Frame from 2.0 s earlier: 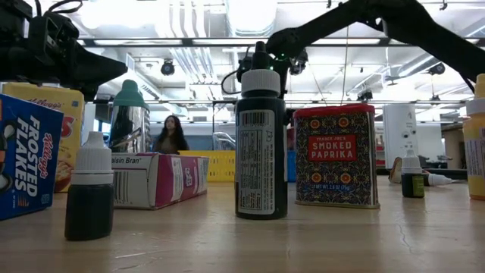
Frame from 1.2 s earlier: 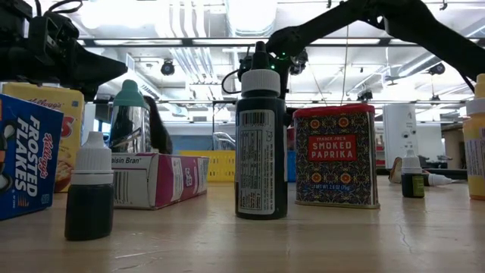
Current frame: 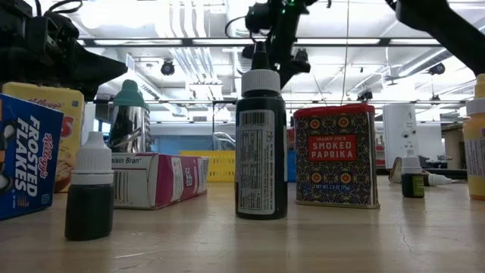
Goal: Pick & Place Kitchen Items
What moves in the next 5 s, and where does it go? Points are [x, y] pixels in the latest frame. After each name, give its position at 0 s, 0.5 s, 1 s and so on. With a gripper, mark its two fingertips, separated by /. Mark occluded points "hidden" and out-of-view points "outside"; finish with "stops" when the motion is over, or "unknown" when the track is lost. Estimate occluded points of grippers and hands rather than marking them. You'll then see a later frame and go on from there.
robot's left gripper: [128, 82]/[126, 80] [128, 82]/[126, 80] [128, 83]/[126, 80] [128, 82]/[126, 80] [128, 82]/[126, 80] [128, 82]/[126, 80] [128, 83]/[126, 80] [128, 82]/[126, 80] [128, 82]/[126, 79] [125, 71]/[123, 67] [118, 41]/[101, 20]
robot's right gripper: [267, 90]/[275, 92] [271, 48]/[276, 51] [271, 15]/[273, 18] outside outside outside outside [406, 8]/[406, 8] [420, 6]/[420, 6] stops

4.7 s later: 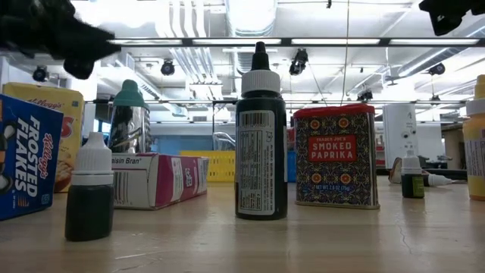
yellow Corn Pops cereal box: [42, 138] [42, 138] [42, 138] [42, 138] [42, 138] [42, 138] [42, 138] [42, 138] [42, 138] [42, 138] [54, 130]
robot's left gripper: [125, 56]/[119, 45] [119, 44]/[107, 25] [110, 20]/[104, 4] [76, 30]/[76, 20] [59, 48]/[56, 39] [60, 67]/[56, 60] [53, 94]/[49, 87] [51, 117]/[47, 112] [56, 126]/[50, 121] [59, 125]/[51, 121] [65, 120]/[57, 116]

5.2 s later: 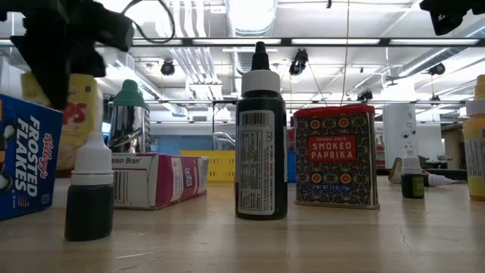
yellow Corn Pops cereal box: [61, 125] [142, 97] [195, 82] [233, 83] [238, 112] [238, 136] hidden hidden hidden hidden hidden
robot's left gripper: [81, 113]/[70, 108] [156, 81]/[144, 88] [216, 54]/[212, 64] [233, 73]/[227, 81] [237, 100]/[228, 106] [237, 126]/[227, 131] [247, 136]/[237, 142] [244, 140]/[234, 145] [246, 139]/[237, 144] [249, 137]/[238, 143] [254, 128]/[241, 137]

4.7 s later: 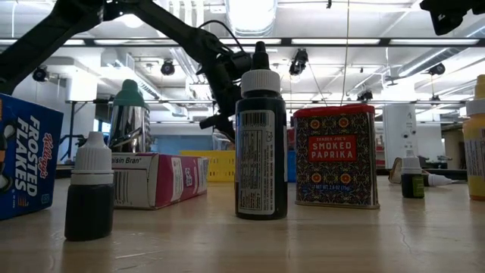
robot's left gripper: [251, 135]/[238, 143] [257, 120]/[245, 130] [247, 106]/[238, 116] [242, 72]/[237, 80] [248, 37]/[244, 43] [249, 19]/[245, 24] [217, 26]/[213, 21] [181, 25]/[194, 6] [114, 27]/[144, 9] [68, 30]/[120, 24] [21, 51]/[87, 47]

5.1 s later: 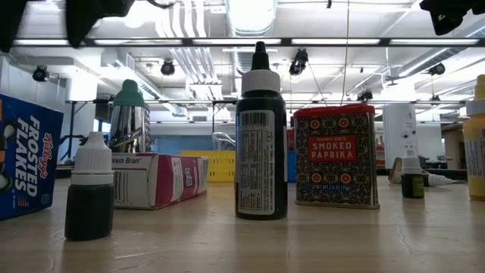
blue Frosted Flakes cereal box: [18, 156] [18, 156] [15, 156] [10, 156] [6, 156] [3, 156] [1, 154] [0, 150] [1, 166] [3, 185] [6, 186]
robot's left gripper: outside/[72, 44] [3, 77]/[77, 72] outside/[66, 95] outside/[45, 88] outside/[41, 85] outside/[30, 101] outside/[32, 133] outside outside outside outside/[43, 117]

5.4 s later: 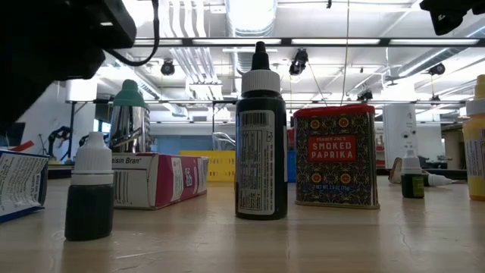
blue Frosted Flakes cereal box: [6, 186] [10, 186] [19, 188] [23, 189] [23, 189] [23, 189] [23, 189] [23, 189] [23, 189] [20, 188] [18, 187]
robot's left gripper: outside outside/[12, 152] outside/[31, 156] outside/[70, 109] outside/[55, 83] outside/[74, 95] outside/[53, 99] outside/[53, 121] outside/[62, 127] outside/[41, 175] outside/[48, 206]

